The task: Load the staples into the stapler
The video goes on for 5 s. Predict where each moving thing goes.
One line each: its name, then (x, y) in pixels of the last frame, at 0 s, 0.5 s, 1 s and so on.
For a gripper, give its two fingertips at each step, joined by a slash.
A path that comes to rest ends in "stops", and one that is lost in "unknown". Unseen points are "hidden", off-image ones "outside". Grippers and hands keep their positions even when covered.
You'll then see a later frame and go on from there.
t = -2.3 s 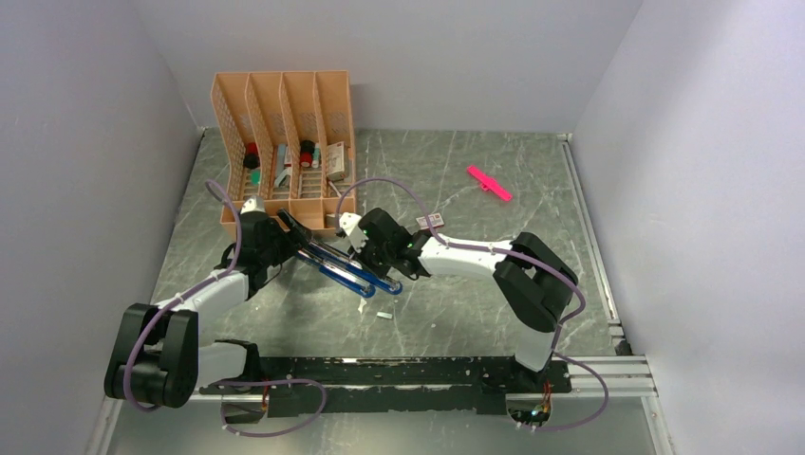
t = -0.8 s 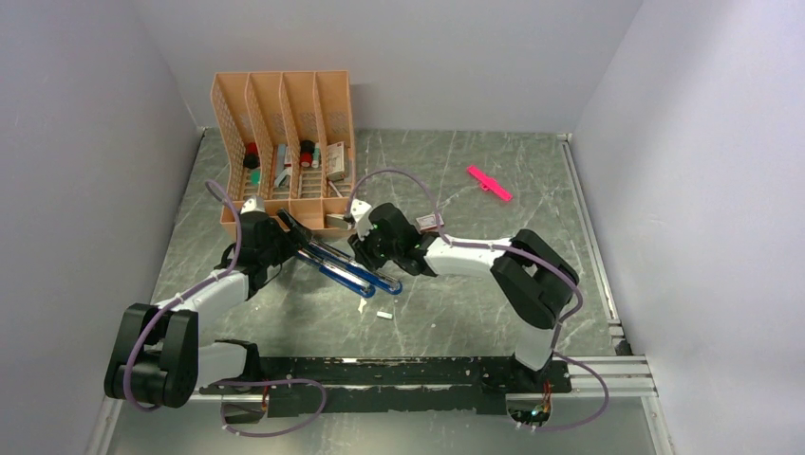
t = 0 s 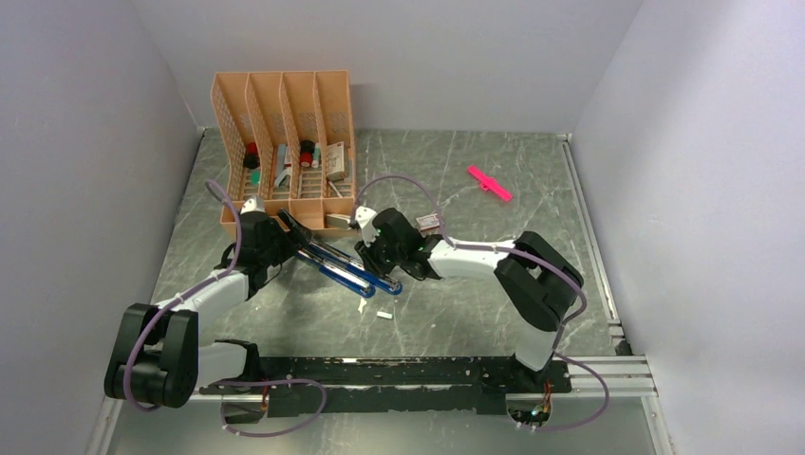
silver staple strip: (385, 315) (385, 315) (385, 315) (385, 315) (385, 315) (385, 315) (385, 315) (384, 315) (382, 311) (375, 293) (363, 266)
robot's right gripper: (365, 268)/(371, 261) (377, 273)/(383, 266) (389, 279)/(396, 272) (395, 299)/(402, 287) (394, 320)/(398, 310) (388, 319)/(392, 308) (383, 317)/(385, 313) (385, 321)/(387, 313) (386, 316)/(386, 315) (370, 279)/(370, 279) (362, 258)/(362, 257)

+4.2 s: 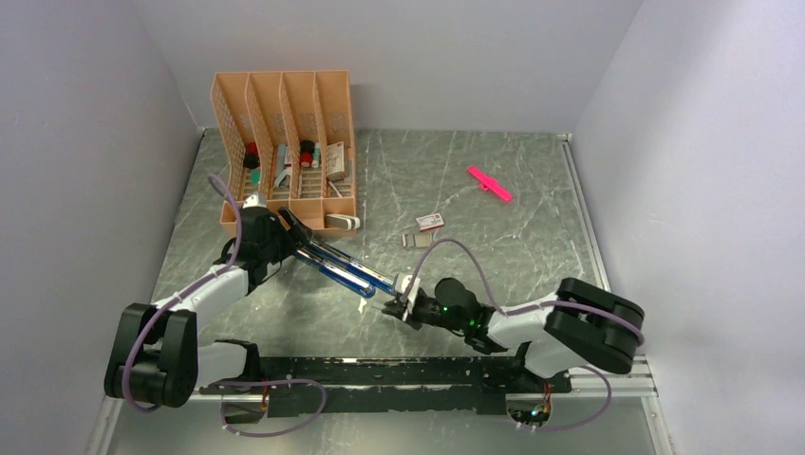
silver staple strip: (381, 308) (369, 281) (358, 258) (358, 260) stops
robot's right gripper: (383, 306)/(383, 306) (362, 266)/(362, 265) (362, 259)/(362, 258) (369, 266)/(369, 266) (368, 267)/(368, 266) (369, 268)/(370, 268) (369, 268)/(369, 268) (370, 268)/(370, 268) (370, 269)/(370, 268) (369, 277)/(376, 267) (363, 252)/(370, 244)

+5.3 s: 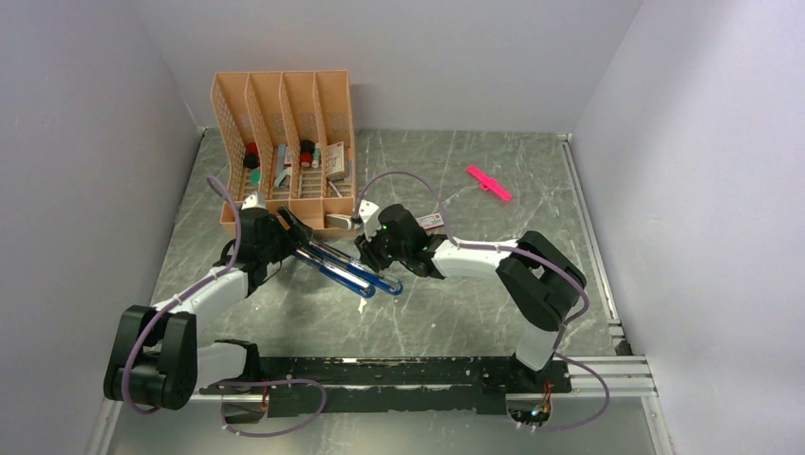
silver staple strip: (360, 266) (361, 268) (371, 273) (379, 277) (379, 277) hidden hidden hidden hidden hidden hidden
robot's left gripper: (292, 243)/(312, 230) (292, 243)/(312, 230) (292, 244)/(312, 230) (290, 244)/(310, 231) (283, 240)/(303, 225) (284, 248)/(305, 233) (289, 254)/(308, 238) (301, 266)/(316, 250) (306, 265)/(312, 260) (314, 255)/(321, 255) (330, 253)/(347, 255)
robot's right gripper: (361, 259)/(367, 251) (365, 263)/(371, 256) (375, 268)/(382, 260) (389, 272)/(397, 263) (365, 291)/(372, 278) (359, 288)/(366, 276) (360, 284)/(363, 279) (355, 288)/(358, 285) (357, 291)/(359, 287) (359, 288)/(361, 285) (364, 284)/(366, 280)

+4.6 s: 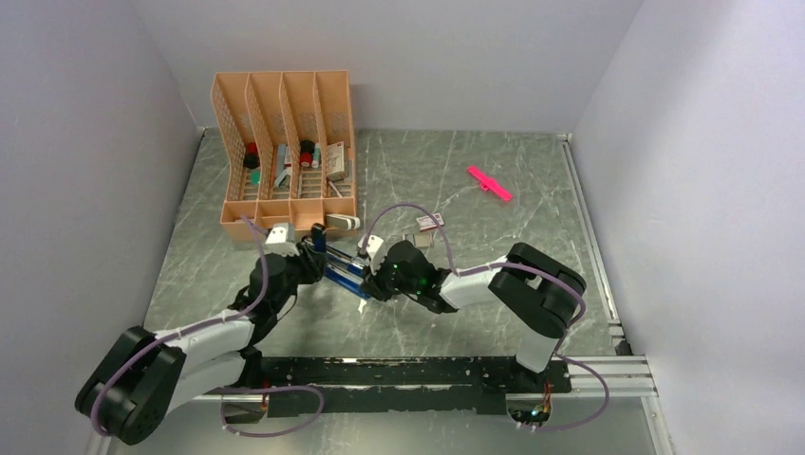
blue stapler: (338, 270) (345, 275) (352, 279) (355, 279) (354, 280) (352, 280) (360, 284) (370, 289) stops
robot's left gripper: (318, 254)/(327, 254) (338, 262)/(356, 266) (342, 271)/(365, 277) (333, 276)/(358, 281) (302, 259)/(328, 253) (301, 252)/(323, 243) (315, 257)/(335, 250) (343, 268)/(362, 266) (328, 262)/(347, 254) (338, 259)/(349, 251) (343, 250)/(346, 249)
robot's right gripper: (359, 287)/(361, 284) (366, 282)/(368, 279) (367, 285)/(369, 281) (368, 293)/(372, 284) (377, 291)/(386, 273) (388, 267)/(399, 253) (394, 269)/(402, 259) (394, 267)/(399, 262) (387, 273)/(390, 268) (381, 278)/(383, 275) (381, 278)/(384, 274)

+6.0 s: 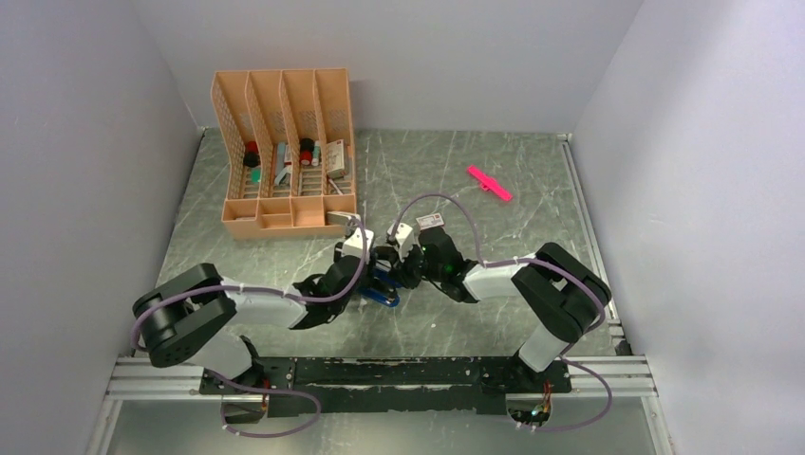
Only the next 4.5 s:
blue stapler: (371, 289) (371, 289) (371, 289) (371, 289) (371, 289) (371, 290) (375, 292) (400, 303) (430, 292) (439, 283)
robot's left gripper: (356, 257)/(373, 262) (351, 256)/(373, 263) (335, 254)/(359, 256) (361, 242)/(381, 258) (365, 264)/(369, 287) (362, 271)/(362, 291) (362, 274)/(362, 287) (391, 301)/(392, 310) (432, 284)/(437, 290) (435, 281)/(440, 286)
robot's right gripper: (388, 274)/(390, 270) (389, 273)/(394, 266) (397, 260)/(407, 249) (406, 293)/(414, 284) (408, 289)/(416, 280) (408, 289)/(415, 280) (407, 290)/(415, 282) (433, 272)/(443, 269) (450, 262)/(465, 273) (456, 260)/(468, 274)

